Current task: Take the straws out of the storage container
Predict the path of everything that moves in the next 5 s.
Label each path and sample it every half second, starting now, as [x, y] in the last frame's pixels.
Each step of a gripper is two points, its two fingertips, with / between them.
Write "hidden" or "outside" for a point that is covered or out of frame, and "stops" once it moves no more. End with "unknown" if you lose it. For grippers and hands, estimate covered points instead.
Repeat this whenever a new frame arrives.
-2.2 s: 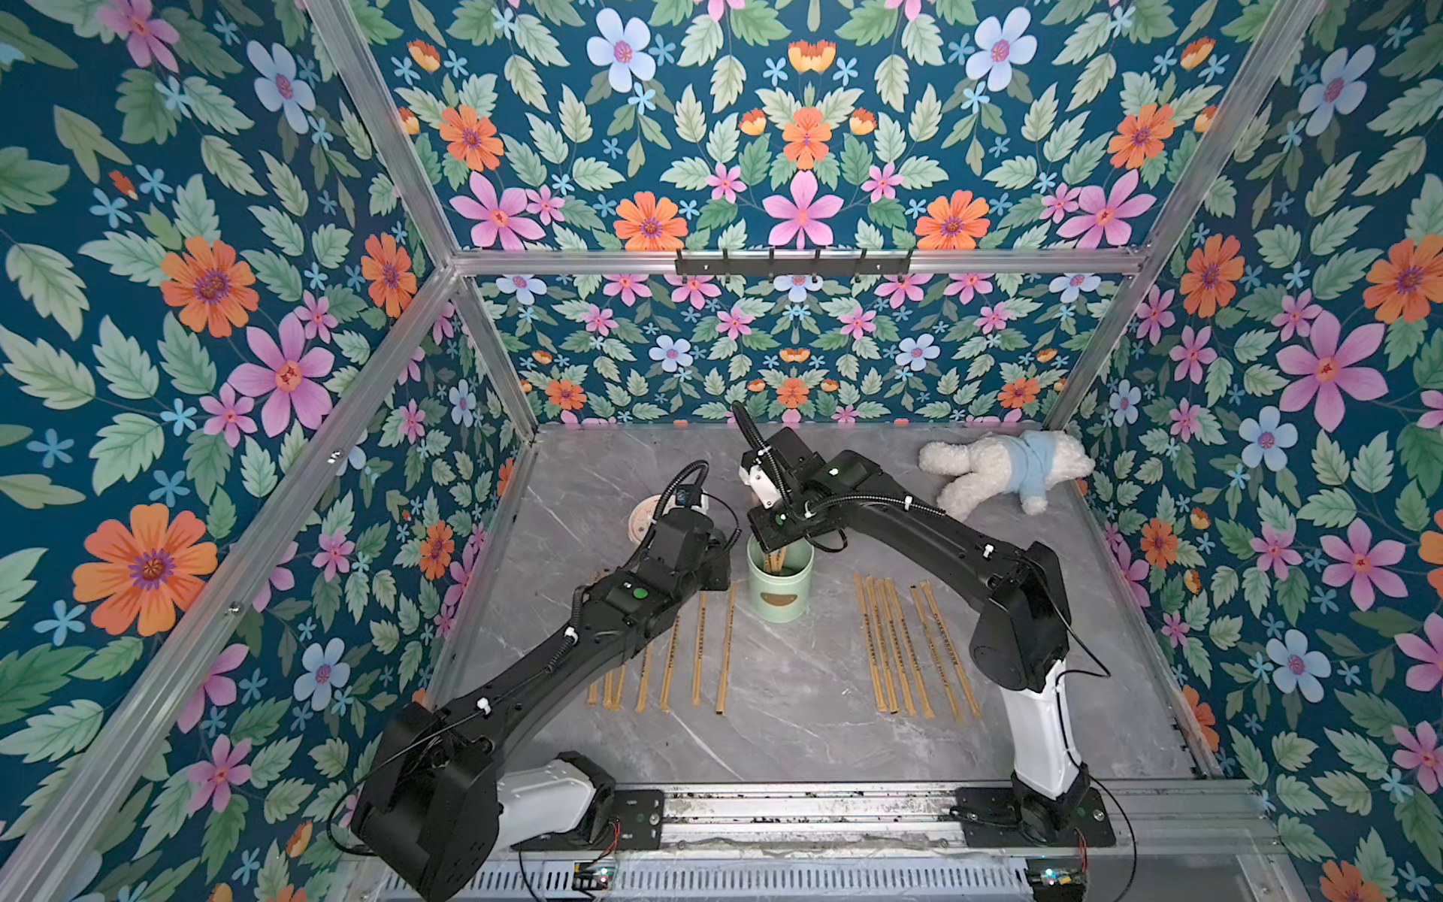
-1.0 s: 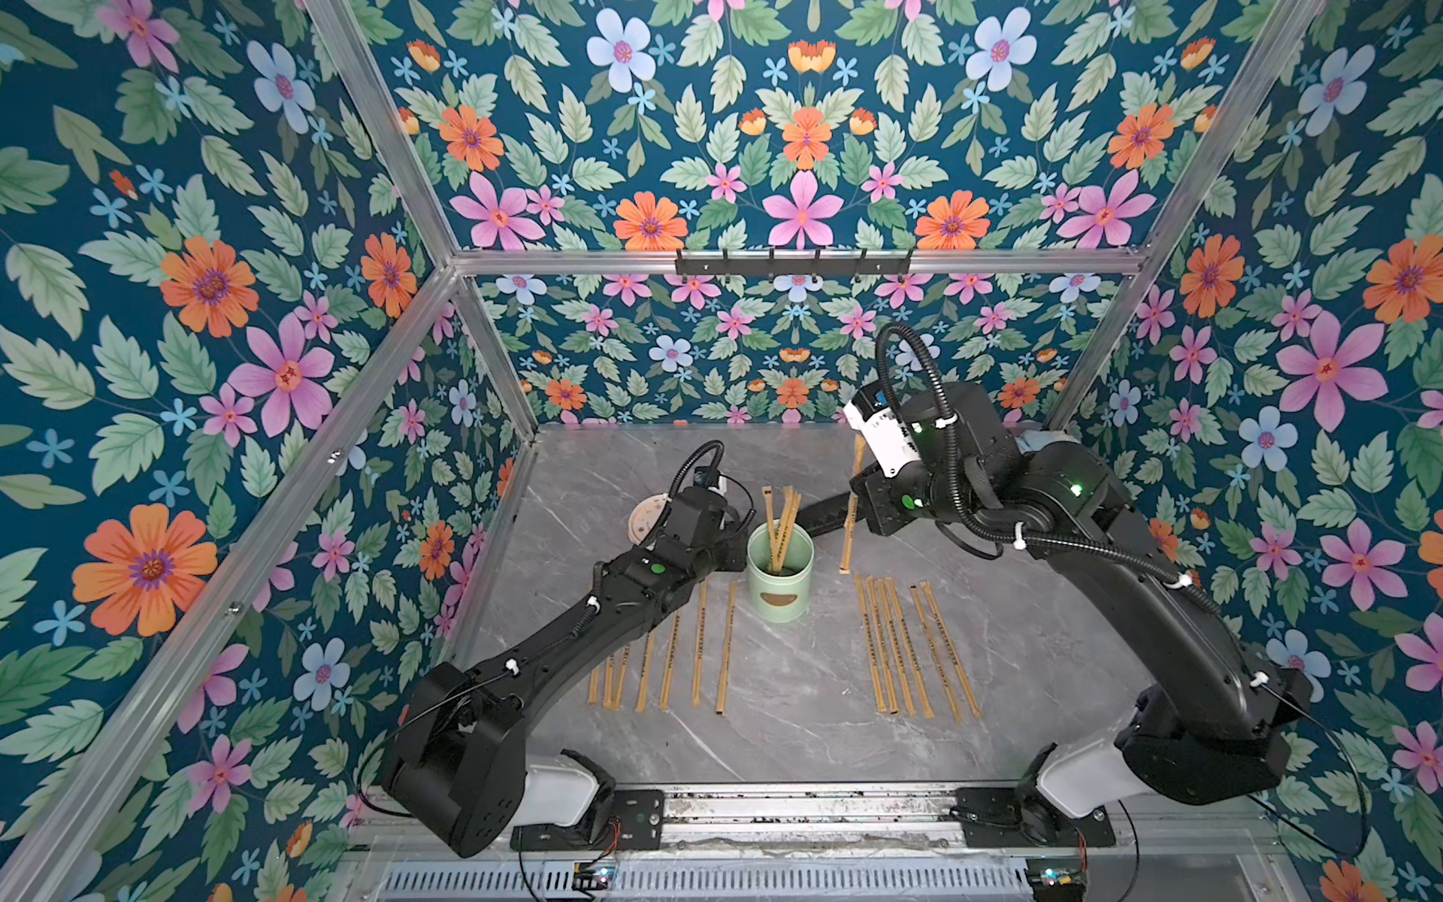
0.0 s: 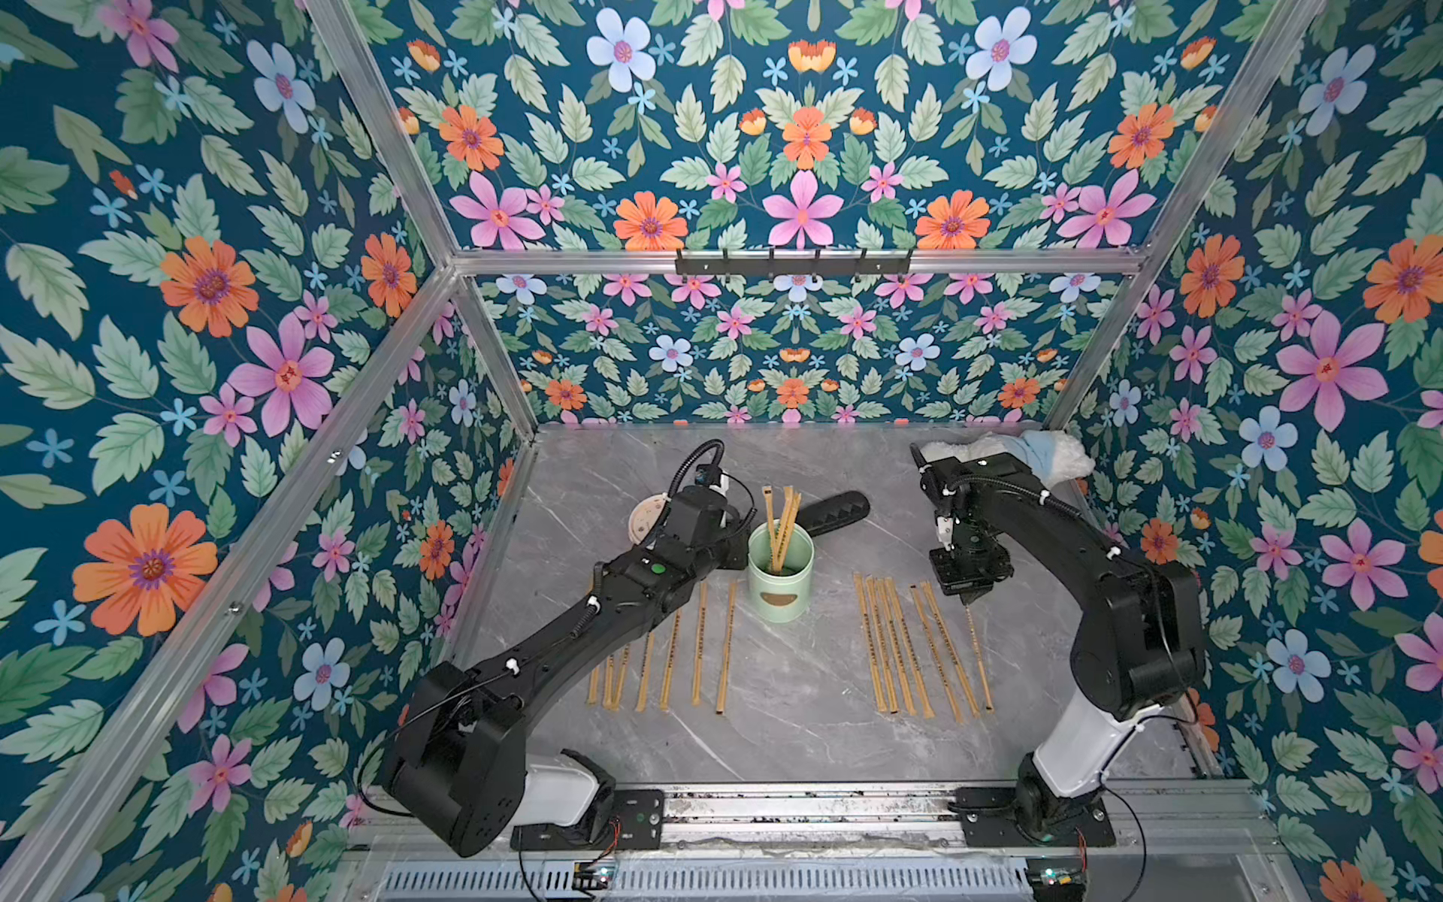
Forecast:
right gripper: [963, 593]/[970, 591] [961, 608]/[968, 606] [959, 615]/[966, 613] [953, 608]/[967, 606] [935, 571]/[953, 567] [865, 541]/[882, 533] [780, 523]/[794, 510] [767, 523]/[782, 511] [763, 523]/[774, 515] [767, 518]/[774, 516] [780, 501]/[787, 499]

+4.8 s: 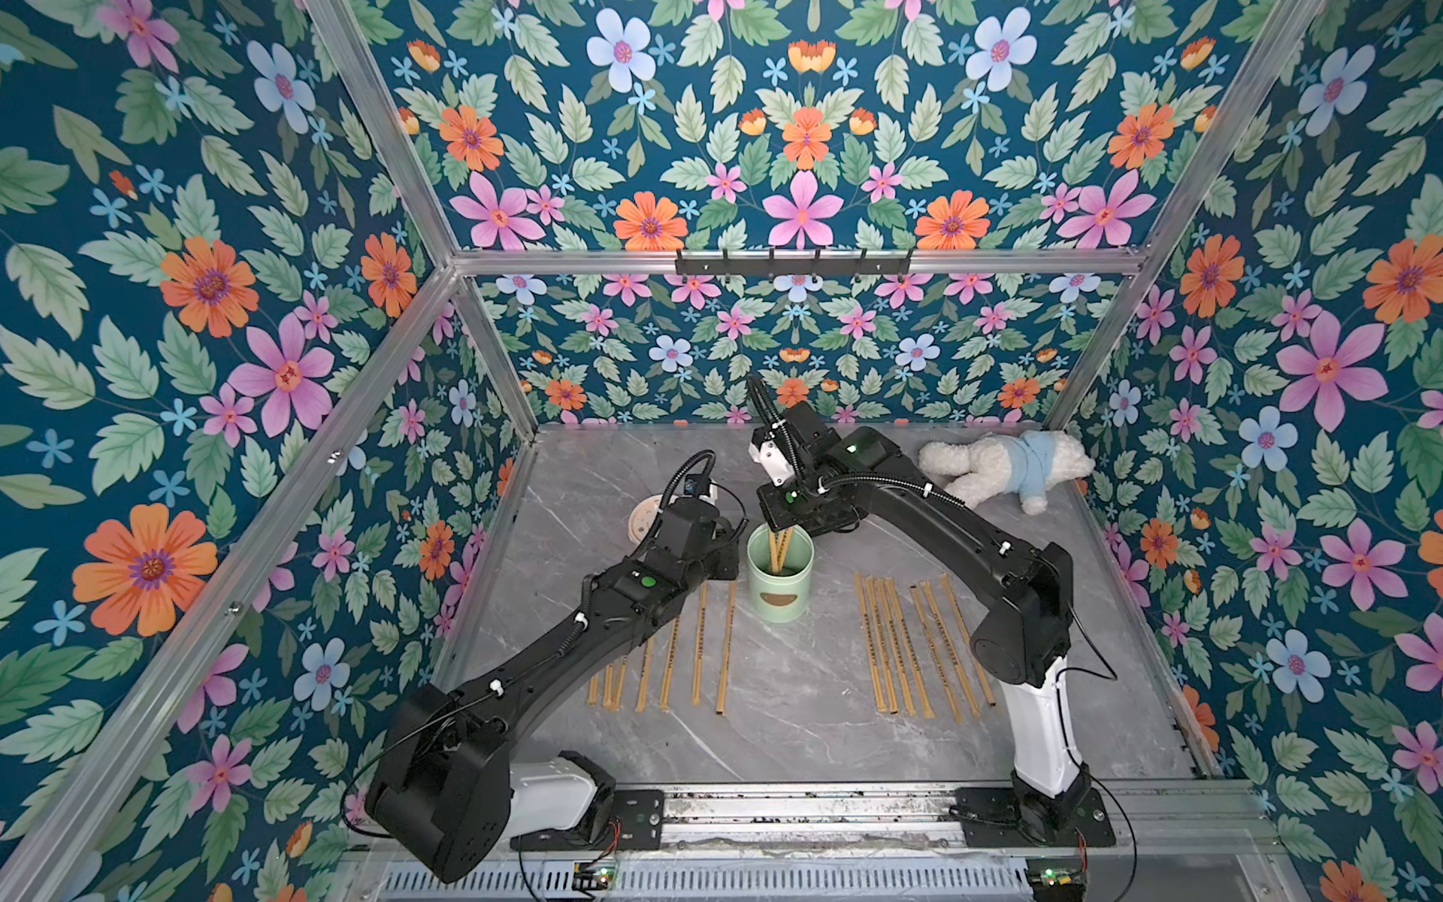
tan paper-wrapped straw: [773, 539] [798, 510] [881, 523] [987, 570] [1009, 614] [1006, 634] stops
left gripper: [715, 550]/[737, 555] [718, 549]/[741, 553] [722, 545]/[745, 550] [727, 541]/[749, 546] [728, 543]/[751, 547] [727, 545]/[749, 549] [726, 547]/[749, 552] [726, 548]/[749, 552] [726, 548]/[749, 552] [742, 532]/[764, 537] [761, 516]/[784, 522]
right gripper: [769, 514]/[776, 512] [796, 482]/[803, 480] [878, 490]/[885, 488] [978, 529]/[985, 527] [996, 569]/[1003, 567] [989, 586]/[996, 584] [980, 589]/[986, 586] [977, 594]/[984, 592] [970, 598]/[988, 595] [952, 568]/[972, 566] [932, 567]/[949, 561]

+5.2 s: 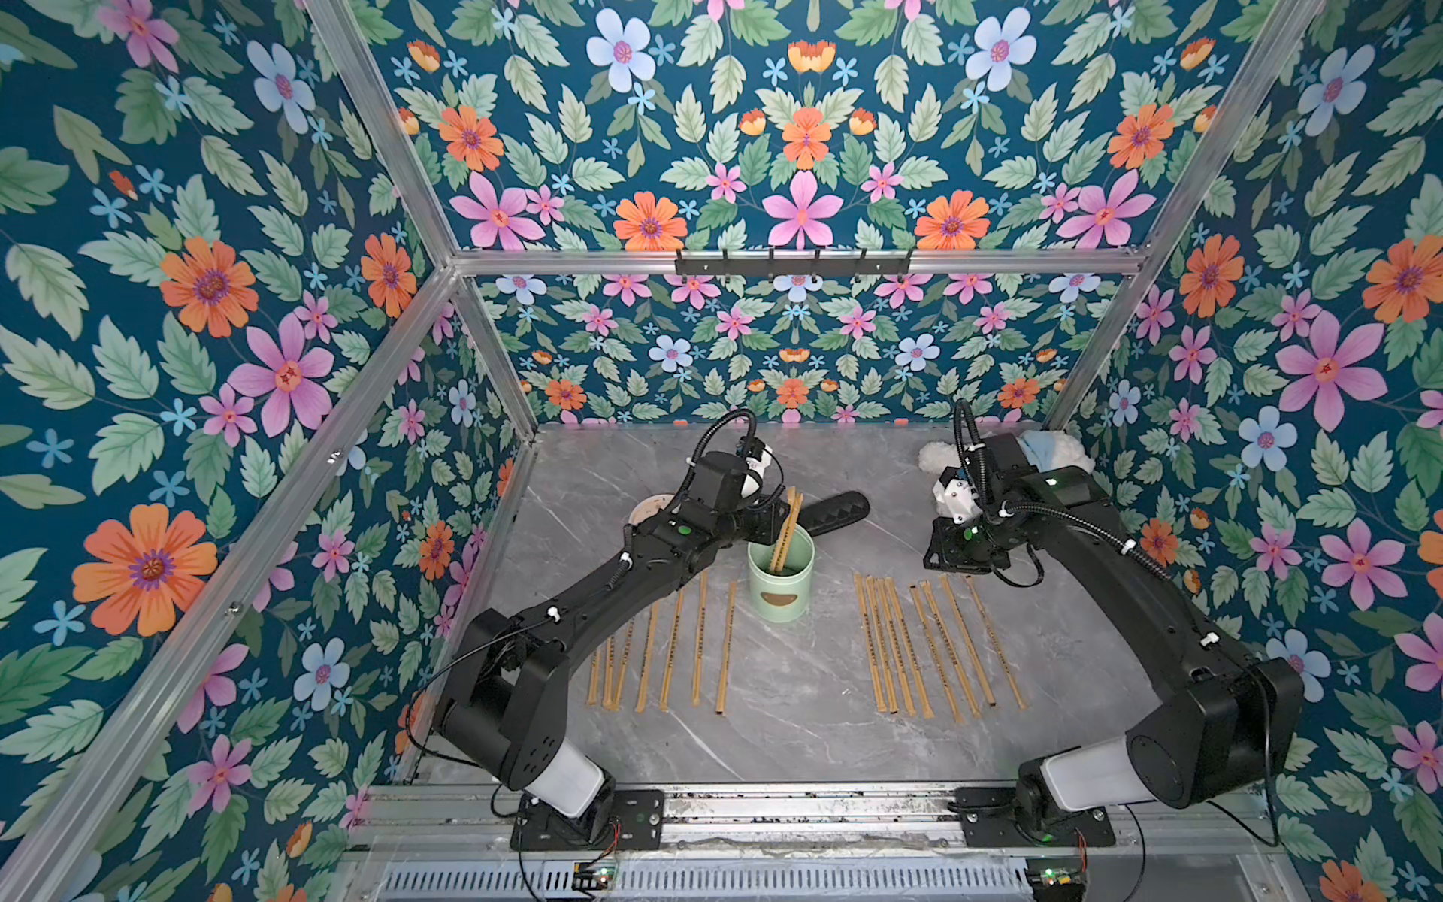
tan paper-wrapped straw: [780, 543] [780, 543] [780, 548] [772, 530] [747, 505] [668, 504] [595, 532] hidden hidden hidden hidden
left gripper: [769, 510]/[791, 516] [773, 505]/[794, 512] [778, 507]/[785, 510] [771, 490]/[778, 493] [745, 465]/[752, 467] [664, 456]/[671, 458] [581, 503]/[588, 503] [561, 555]/[567, 555] [558, 568]/[564, 568] stops
right gripper: [924, 566]/[940, 559] [922, 564]/[938, 557] [920, 561]/[936, 555] [904, 547]/[917, 539] [880, 537]/[891, 527] [852, 532]/[864, 520] [839, 530]/[851, 518] [824, 534]/[836, 521] [808, 534]/[819, 521] stops

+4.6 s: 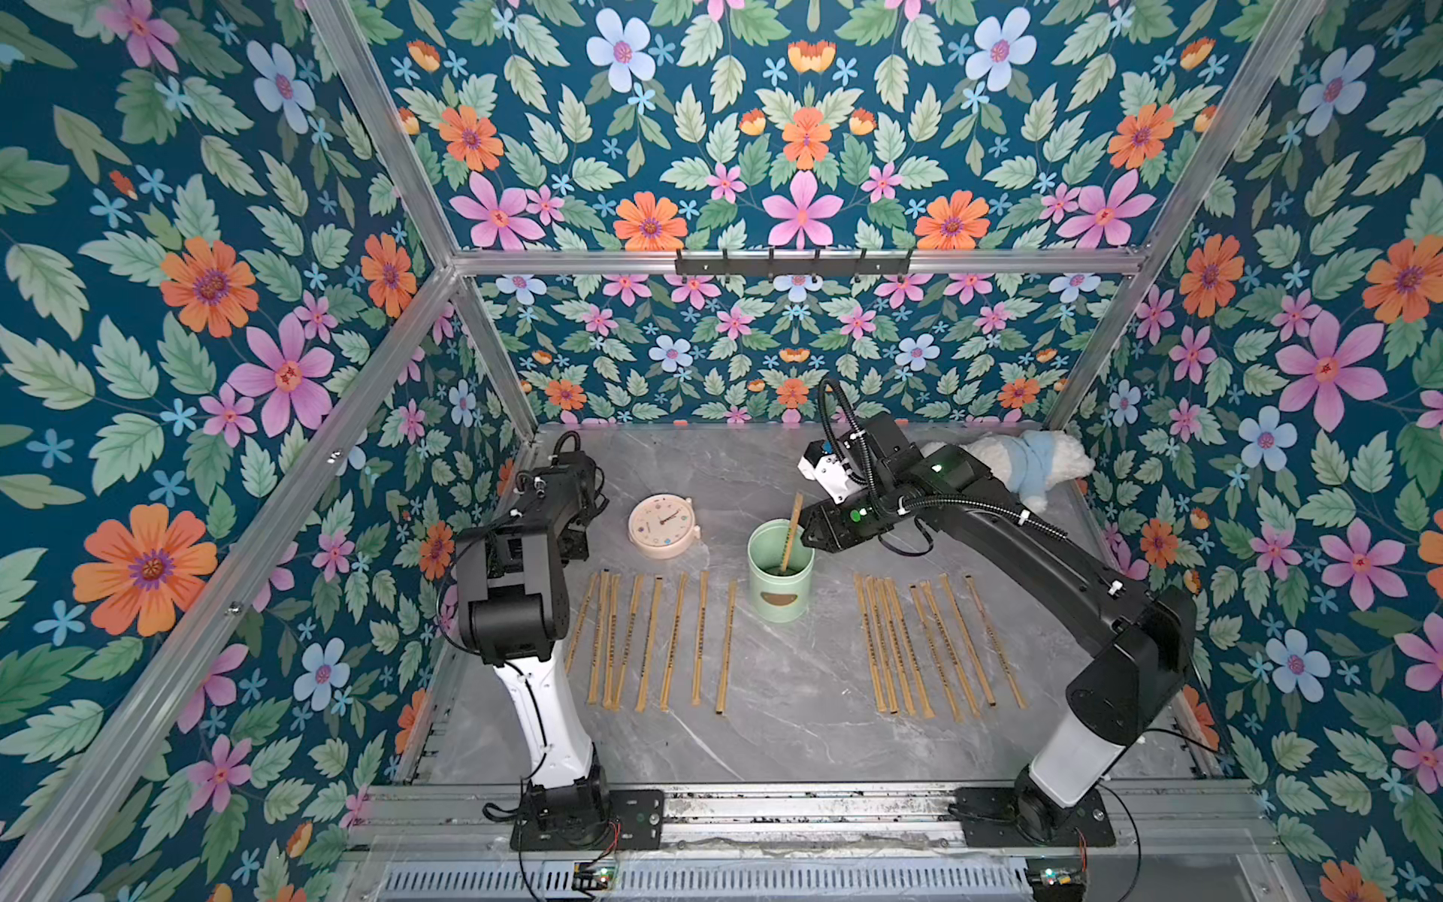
tan paper-wrapped straw: [787, 550] [787, 550] [787, 550] [787, 550] [787, 550] [787, 550] [787, 550] [792, 542] [818, 529] [875, 531] [913, 571]
left gripper: [559, 577]/[566, 577] [557, 576]/[567, 576] [550, 569]/[573, 569] [553, 545]/[575, 545] [566, 507]/[588, 507] [571, 505]/[593, 505] [573, 507]/[595, 507] [583, 513]/[605, 513] [613, 517]/[635, 518] [658, 519]/[680, 521] [677, 521]/[700, 523]
right gripper: [800, 539]/[812, 525] [800, 539]/[811, 526] [795, 543]/[807, 529] [792, 547]/[806, 534] [782, 532]/[798, 521] [787, 523]/[802, 512] [789, 521]/[800, 514] [797, 511]/[804, 509] [824, 496]/[831, 494] [882, 497]/[888, 495] [917, 532]/[924, 530]

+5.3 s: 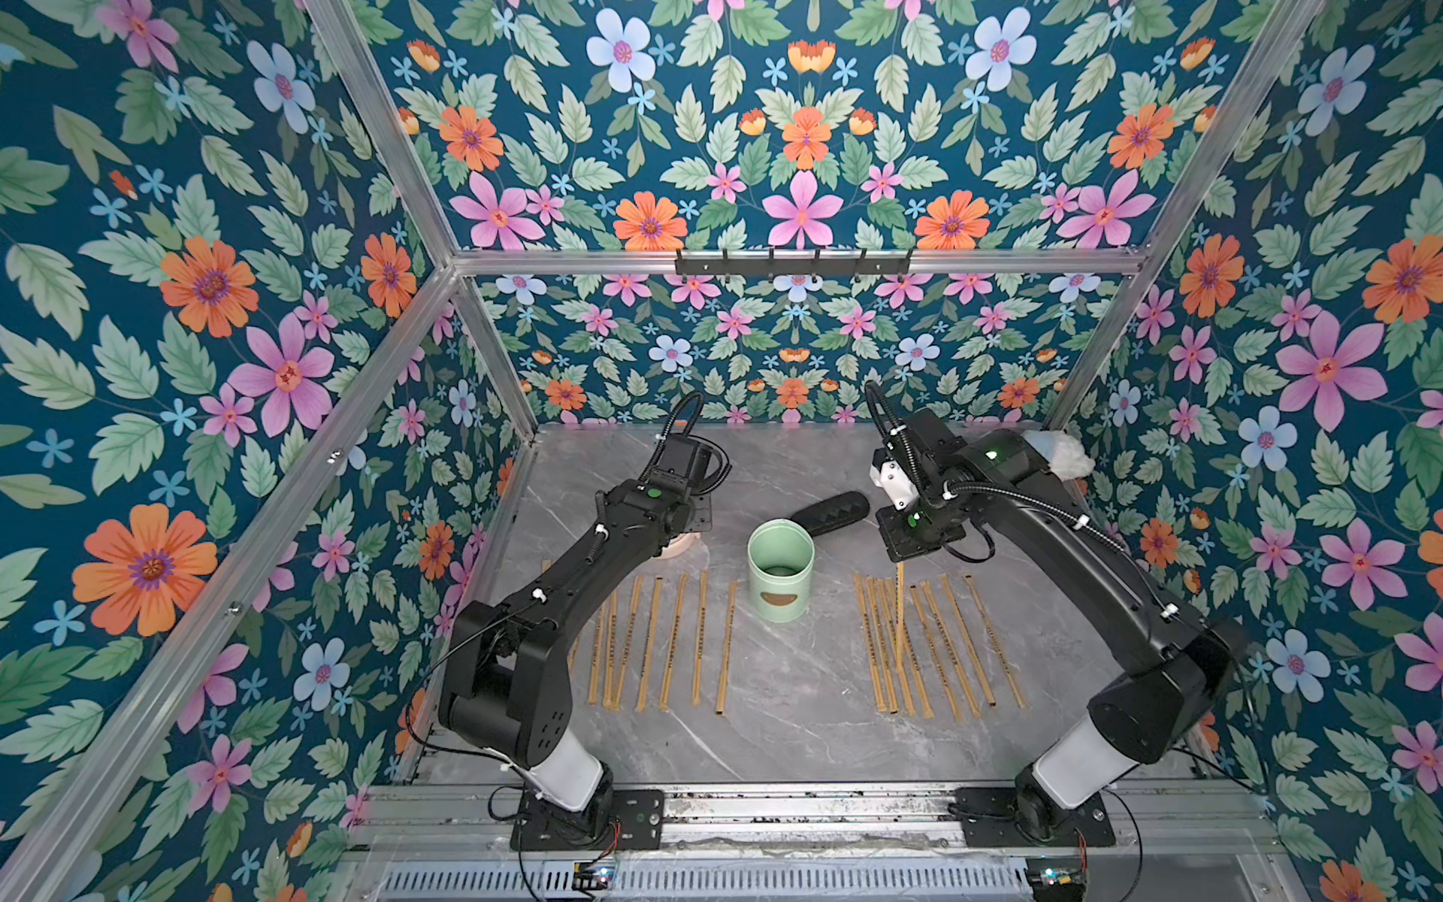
tan paper-wrapped straw: [900, 598] [860, 627] [848, 643] stops
left gripper: [683, 525]/[706, 528] [683, 533]/[706, 536] [683, 537]/[706, 539] [683, 539]/[706, 541] [676, 542]/[701, 544] [599, 551]/[662, 548] [553, 566]/[641, 559] [557, 564]/[645, 557] [557, 560]/[639, 553] stops
right gripper: [897, 555]/[904, 552] [856, 573]/[862, 570] [843, 587]/[850, 584] [834, 591]/[844, 591] [833, 585]/[852, 584] [880, 563]/[913, 557] [920, 562]/[970, 554] [952, 566]/[1022, 564] [962, 561]/[1038, 564] [970, 554]/[1047, 560] [970, 552]/[1048, 559]

